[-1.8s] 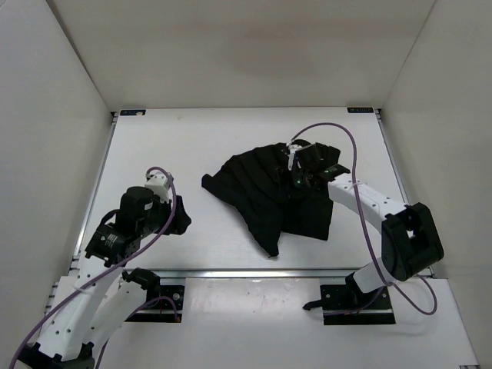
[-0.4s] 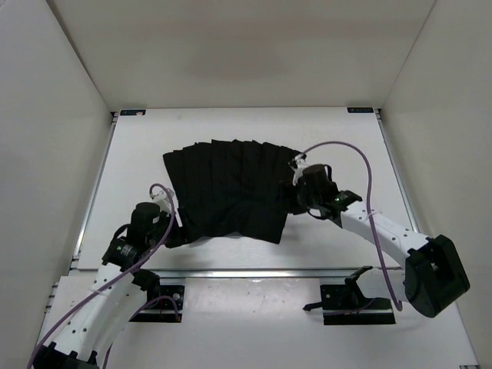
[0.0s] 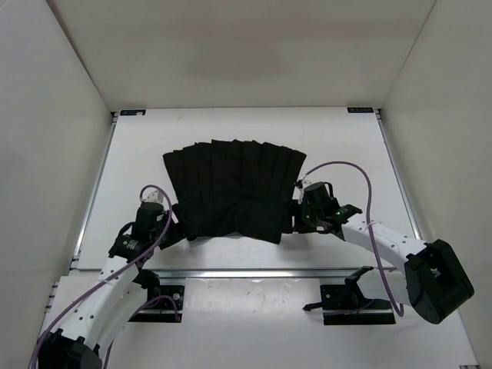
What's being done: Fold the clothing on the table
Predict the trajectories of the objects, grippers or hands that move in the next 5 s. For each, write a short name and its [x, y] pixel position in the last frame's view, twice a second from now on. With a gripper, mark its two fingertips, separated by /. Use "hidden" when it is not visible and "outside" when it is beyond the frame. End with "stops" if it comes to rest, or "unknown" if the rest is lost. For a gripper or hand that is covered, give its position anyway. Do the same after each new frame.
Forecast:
black pleated skirt: [232, 189] [231, 189] [242, 189] [243, 191] [244, 191] [245, 191] [245, 191] [245, 191] [246, 189] [247, 190] [250, 191]
robot's left gripper: [178, 237]/[196, 227] [176, 239]/[193, 228] [178, 242]/[195, 232] [199, 243]/[211, 233] [199, 219]/[200, 218] [183, 233]/[199, 229] [196, 244]/[207, 235] [201, 245]/[209, 236] [202, 241]/[207, 234] [201, 234]/[201, 234] [199, 221]/[199, 221]
robot's right gripper: [279, 230]/[291, 229] [271, 235]/[276, 235] [297, 218]/[297, 218] [298, 224]/[298, 224] [301, 218]/[301, 218] [304, 218]/[304, 218] [304, 220]/[304, 220] [303, 220]/[303, 220] [303, 219]/[303, 219] [303, 220]/[303, 220] [307, 214]/[307, 214]

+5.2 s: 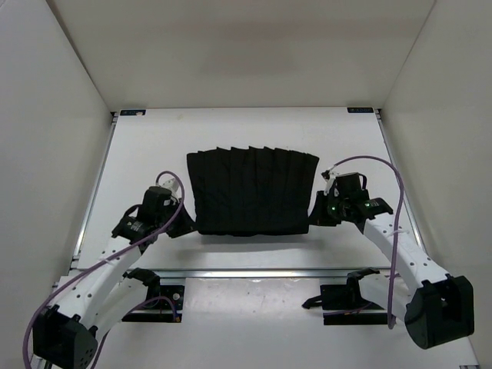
black pleated skirt: [252, 191] [239, 211] [213, 222] [209, 223] [212, 217] [216, 208] [217, 204] [216, 203] [226, 199] [255, 186] [243, 140]
robot's left gripper: [197, 227]/[197, 227] [183, 205]/[183, 205] [183, 223]/[183, 223] [183, 227]/[183, 227] [183, 228]/[183, 228] [185, 231]/[185, 231] [187, 234]/[187, 234] [187, 234]/[187, 234] [189, 228]/[189, 228] [190, 167]/[190, 167] [182, 143]/[182, 143]
robot's right gripper: [309, 221]/[309, 221] [326, 203]/[326, 203] [277, 258]/[280, 255] [239, 244]/[243, 238] [238, 226]/[243, 221] [256, 203]/[264, 197] [271, 245]/[279, 244] [248, 254]/[248, 254] [282, 213]/[282, 213] [288, 168]/[288, 168] [292, 133]/[292, 133]

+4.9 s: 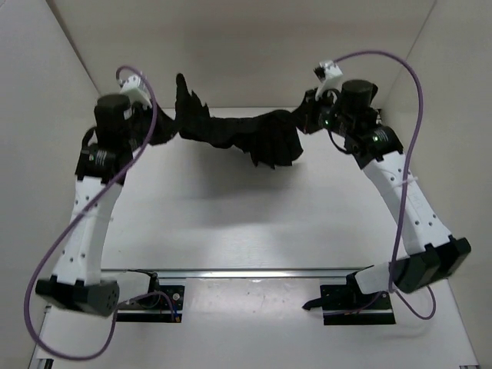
black pleated skirt: [242, 133] [245, 180] [245, 186] [244, 186] [244, 186] [249, 187] [242, 201] [228, 217] [223, 218] [214, 205] [214, 202]
robot's left gripper: [181, 126]/[181, 126] [184, 237]/[196, 232] [193, 238]/[205, 233] [195, 237]/[206, 231] [193, 237]/[204, 230] [197, 234]/[197, 234] [192, 220]/[192, 220] [193, 232]/[193, 232] [195, 237]/[195, 237] [197, 238]/[197, 238] [198, 240]/[198, 240]
robot's right gripper: [289, 116]/[289, 116] [298, 230]/[298, 230] [296, 225]/[296, 225] [296, 225]/[296, 225] [296, 224]/[296, 224] [301, 225]/[301, 225] [322, 213]/[322, 213] [284, 259]/[285, 259] [258, 255]/[259, 255] [261, 218]/[263, 217] [267, 224]/[275, 222]

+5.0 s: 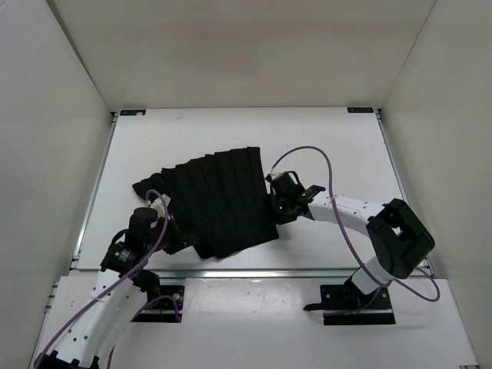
black pleated skirt: [214, 202] [213, 202] [226, 176] [226, 146] [247, 187] [253, 206] [250, 205] [246, 197] [248, 193] stops
robot's left gripper: [198, 240]/[198, 240] [198, 239]/[198, 239] [198, 202]/[198, 202] [192, 165]/[192, 165] [201, 241]/[201, 241] [196, 233]/[196, 233] [199, 208]/[199, 208] [186, 190]/[199, 180] [186, 210]/[199, 200] [200, 207]/[205, 203] [198, 214]/[199, 213]
robot's right gripper: [267, 224]/[275, 222] [265, 232]/[265, 232] [294, 177]/[294, 177] [300, 153]/[300, 153] [302, 232]/[302, 232] [312, 234]/[312, 234] [313, 209]/[313, 209] [298, 155]/[305, 158] [309, 185]/[322, 189] [308, 199]/[320, 204] [300, 199]/[306, 203]

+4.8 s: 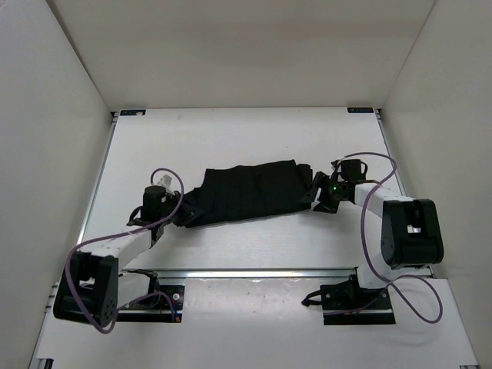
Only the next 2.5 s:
black pleated skirt: [248, 193] [256, 191] [255, 181] [246, 178] [236, 184] [236, 182]
robot's left gripper: [202, 211]/[203, 211] [199, 224]/[200, 223] [223, 200]/[223, 200] [223, 199]/[223, 199] [216, 205]/[221, 201] [197, 206]/[209, 198]
robot's right gripper: [302, 201]/[313, 207] [305, 203]/[305, 203] [316, 164]/[316, 164] [227, 173]/[227, 173] [219, 193]/[219, 193] [234, 174]/[244, 170]

